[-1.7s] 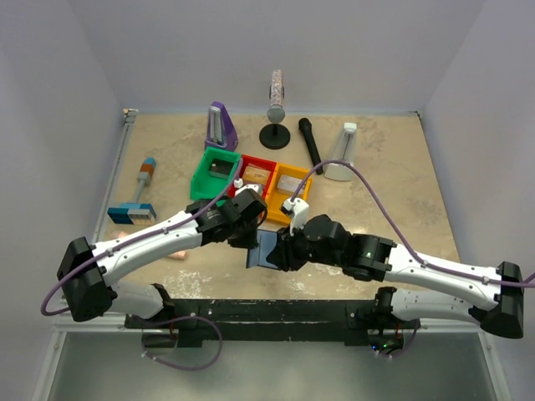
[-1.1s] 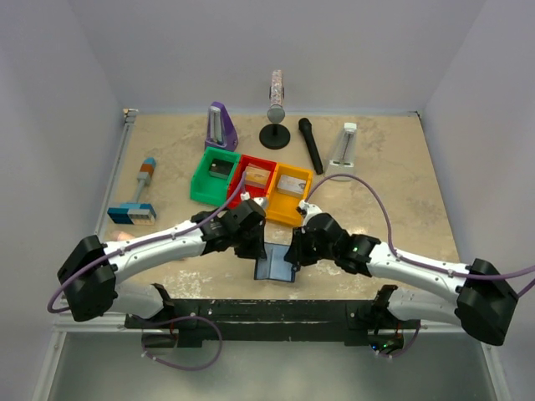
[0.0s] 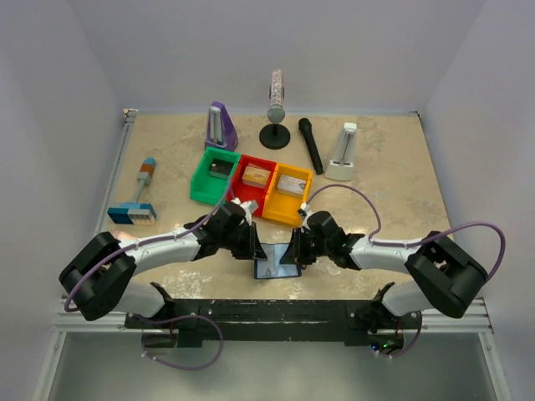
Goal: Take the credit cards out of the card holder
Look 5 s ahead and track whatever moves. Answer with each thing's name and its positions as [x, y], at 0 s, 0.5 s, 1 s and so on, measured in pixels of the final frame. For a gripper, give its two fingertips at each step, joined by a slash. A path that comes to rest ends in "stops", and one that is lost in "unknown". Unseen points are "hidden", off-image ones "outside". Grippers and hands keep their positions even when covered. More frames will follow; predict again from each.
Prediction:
robot's left gripper: [264, 257]/[265, 256] [251, 258]/[261, 257] [234, 249]/[243, 248] [264, 253]/[264, 253] [257, 265]/[257, 265] [257, 263]/[257, 263] [257, 263]/[257, 263] [258, 262]/[258, 262] [258, 262]/[258, 262] [254, 264]/[256, 264] [250, 266]/[253, 266]
robot's right gripper: [280, 261]/[282, 261] [280, 261]/[282, 262] [280, 262]/[283, 262] [281, 262]/[284, 262] [283, 263]/[286, 263] [288, 264]/[291, 264] [294, 256]/[301, 256] [272, 250]/[281, 248] [265, 257]/[274, 257] stops

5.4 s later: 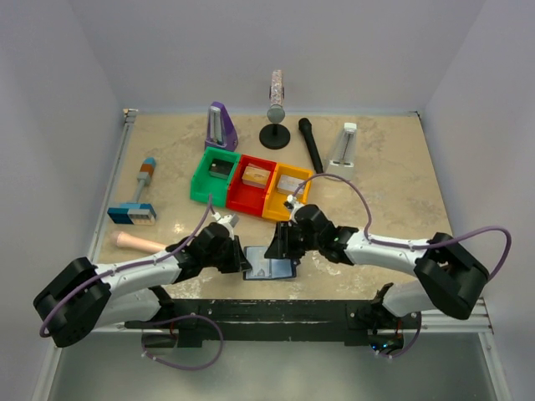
robot's right gripper: [265, 256]/[273, 256] [263, 262]/[270, 262] [262, 261]/[269, 262] [263, 261]/[270, 262] [264, 259]/[270, 260] [263, 255]/[268, 256] [262, 256]/[267, 256] [259, 256]/[263, 256] [260, 260]/[264, 260] [262, 274]/[267, 274] [261, 272]/[266, 273]

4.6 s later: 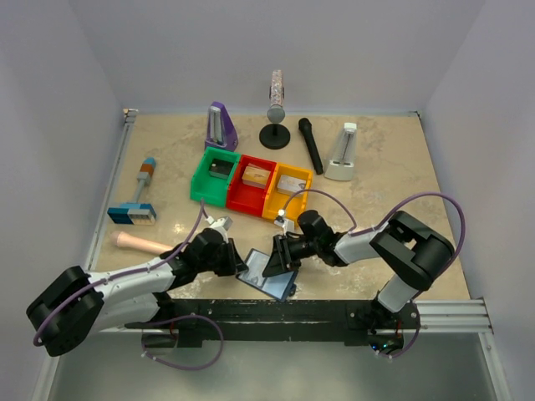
blue card holder: [267, 274] [267, 270] [267, 264] [268, 263] stops
silver credit card: [257, 268] [257, 267] [257, 263] [258, 262] [260, 262] [260, 261] [260, 261] [261, 261] [264, 261] [266, 261] [268, 261]
robot's right gripper: [262, 275]/[267, 275] [260, 270]/[266, 270] [259, 263]/[264, 265] [257, 261]/[262, 263] [257, 262]/[262, 263] [257, 262]/[262, 263] [258, 262]/[262, 263] [259, 262]/[263, 262] [263, 263]/[267, 263] [266, 262]/[269, 262] [269, 262]/[271, 262]

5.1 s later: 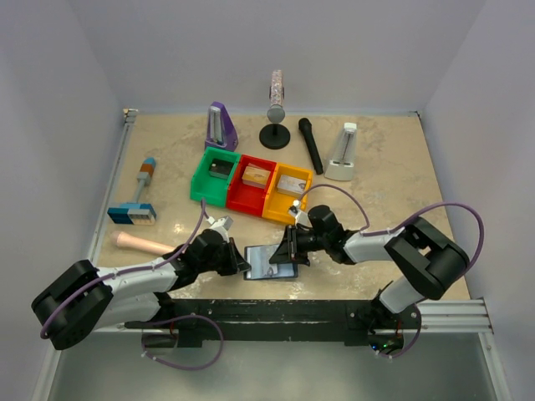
blue card holder: [271, 261] [268, 261] [262, 262] [259, 263] stops
silver credit card: [268, 261] [271, 260] [286, 252] [310, 240] [333, 228] [339, 211] [340, 206] [333, 213] [333, 218] [338, 220] [340, 221]
robot's left gripper: [249, 266]/[249, 266] [246, 265]/[246, 265] [240, 266]/[240, 266] [233, 264]/[246, 262] [233, 263]/[245, 263] [231, 265]/[244, 264] [231, 265]/[244, 265] [232, 266]/[245, 265] [232, 265]/[245, 265] [232, 265]/[244, 265] [223, 264]/[242, 263]
robot's right gripper: [269, 261]/[271, 262] [273, 261]/[273, 261] [289, 254]/[289, 254] [317, 243]/[317, 243] [336, 230]/[336, 230] [341, 208]/[341, 208] [341, 206]/[341, 206] [334, 214]/[334, 215] [332, 214]/[336, 217] [337, 212]/[343, 215] [308, 232]/[322, 230]

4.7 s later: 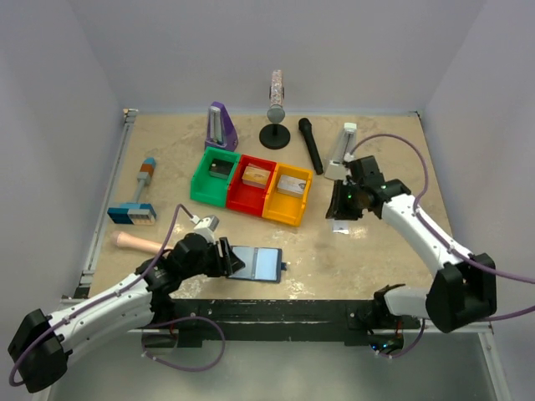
robot's right gripper: [328, 216]/[334, 217] [299, 248]/[316, 243] [278, 264]/[294, 258] [283, 268]/[290, 266] stops

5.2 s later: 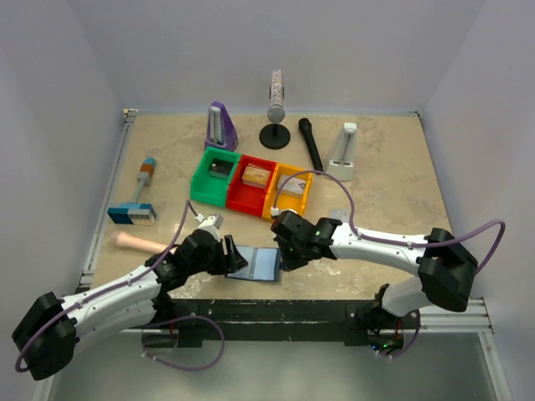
robot's left gripper: [232, 263]/[246, 262] [233, 265]/[247, 264] [240, 264]/[254, 265] [245, 267]/[257, 267] [250, 263]/[261, 265] [248, 263]/[260, 264] [235, 266]/[248, 266] [231, 264]/[245, 265] [237, 259]/[245, 260] [244, 259]/[244, 259] [243, 260]/[243, 260]
robot's right gripper: [286, 268]/[286, 268] [286, 268]/[286, 268] [285, 269]/[285, 269] [285, 269]/[285, 269] [285, 269]/[285, 269] [285, 269]/[285, 269] [290, 269]/[292, 269] [295, 262]/[309, 257] [270, 261]/[272, 260] [260, 263]/[263, 263] [255, 263]/[261, 263]

